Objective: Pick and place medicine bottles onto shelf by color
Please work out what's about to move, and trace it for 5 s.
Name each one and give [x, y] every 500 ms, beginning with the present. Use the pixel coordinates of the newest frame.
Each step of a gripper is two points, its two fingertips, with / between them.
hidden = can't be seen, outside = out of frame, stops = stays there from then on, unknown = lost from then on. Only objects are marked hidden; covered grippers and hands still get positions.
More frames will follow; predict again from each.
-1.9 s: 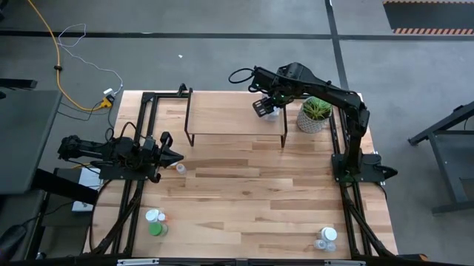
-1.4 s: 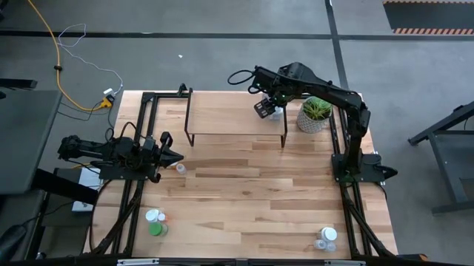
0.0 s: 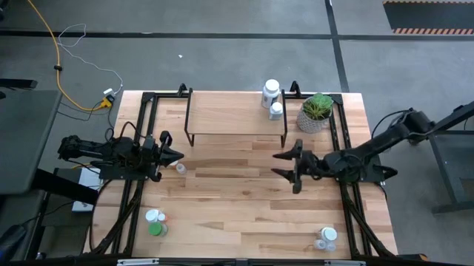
robot's left gripper: [183, 156]/[183, 156] [183, 156]/[183, 156] [184, 155]/[182, 161] [192, 159]/[189, 173] [183, 167]/[182, 179] [183, 161]/[184, 173] [182, 164]/[182, 175] [182, 167]/[182, 172] [198, 159]/[199, 166] [204, 110]/[207, 116] [203, 98]/[207, 102]

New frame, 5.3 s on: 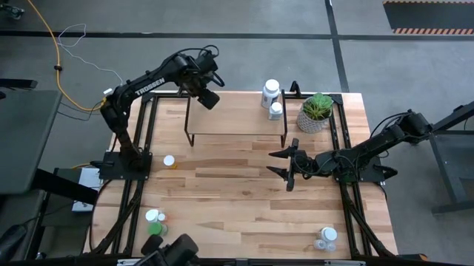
robot's left gripper: [201, 96]/[205, 99] [197, 95]/[202, 98] [196, 94]/[203, 99] [198, 91]/[204, 95] [200, 73]/[206, 79] [205, 105]/[206, 113] [203, 153]/[201, 161] [201, 157]/[199, 166] stops
robot's right gripper: [267, 166]/[268, 155] [267, 166]/[268, 155] [267, 166]/[268, 155] [267, 166]/[268, 155] [267, 167]/[268, 155] [267, 167]/[268, 155] [267, 167]/[268, 155] [267, 167]/[268, 155] [265, 173]/[265, 161] [302, 209]/[310, 201] [327, 242]/[339, 236]

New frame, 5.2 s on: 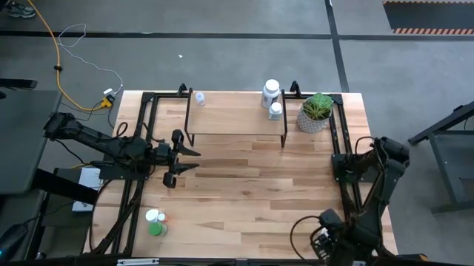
medium white medicine bottle: [327, 236] [327, 236] [325, 235] [321, 233] hidden [311, 217] hidden hidden hidden hidden hidden
robot's right gripper: [327, 242]/[338, 236] [321, 240]/[332, 235] [321, 236]/[331, 231] [305, 223]/[315, 217] [301, 217]/[311, 210] [308, 219]/[317, 212] [308, 222]/[320, 213] [307, 218]/[321, 211] stops

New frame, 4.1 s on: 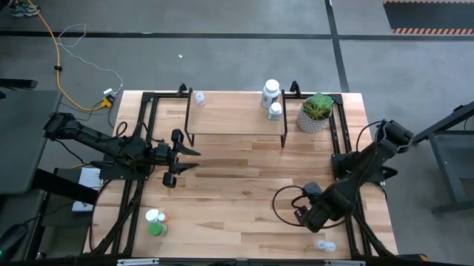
medium white medicine bottle: hidden hidden hidden hidden hidden [289, 215] [252, 180] [234, 147] [230, 138] stops
robot's right gripper: [306, 215]/[319, 207] [303, 217]/[316, 210] [306, 218]/[319, 211] [308, 216]/[317, 212] [308, 216]/[316, 212] [298, 217]/[304, 212] [258, 183]/[262, 175] [254, 124]/[258, 119] [252, 129]/[255, 124] [255, 135]/[258, 130] [290, 170]/[293, 166]

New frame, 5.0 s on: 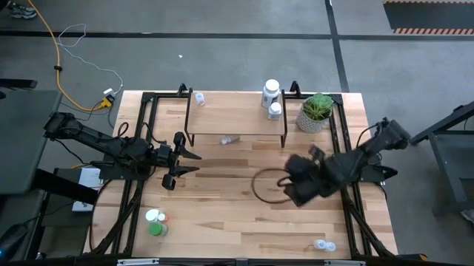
robot's right gripper: [290, 170]/[293, 166] [264, 185]/[264, 185] [237, 162]/[237, 162] [224, 146]/[224, 146] [219, 137]/[219, 137] [222, 133]/[222, 133] [221, 144]/[221, 144] [226, 152]/[226, 152] [230, 130]/[230, 130] [229, 127]/[229, 127] [228, 138]/[228, 138]

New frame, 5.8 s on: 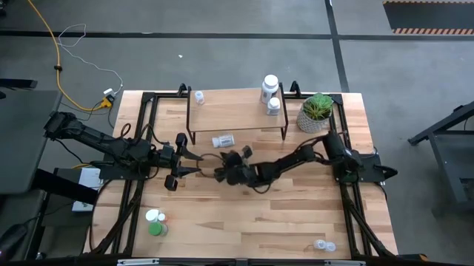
medium white medicine bottle: [223, 141] [223, 139] [223, 139] [224, 140] [222, 143] [226, 156] [233, 173] stops
robot's right gripper: [221, 152]/[221, 152] [218, 135]/[218, 135] [220, 130]/[220, 130] [222, 134]/[222, 134] [222, 140]/[222, 140] [227, 145]/[227, 145] [235, 157]/[235, 157] [239, 165]/[239, 165] [228, 178]/[229, 174] [222, 173]/[227, 158] [223, 168]/[231, 156]

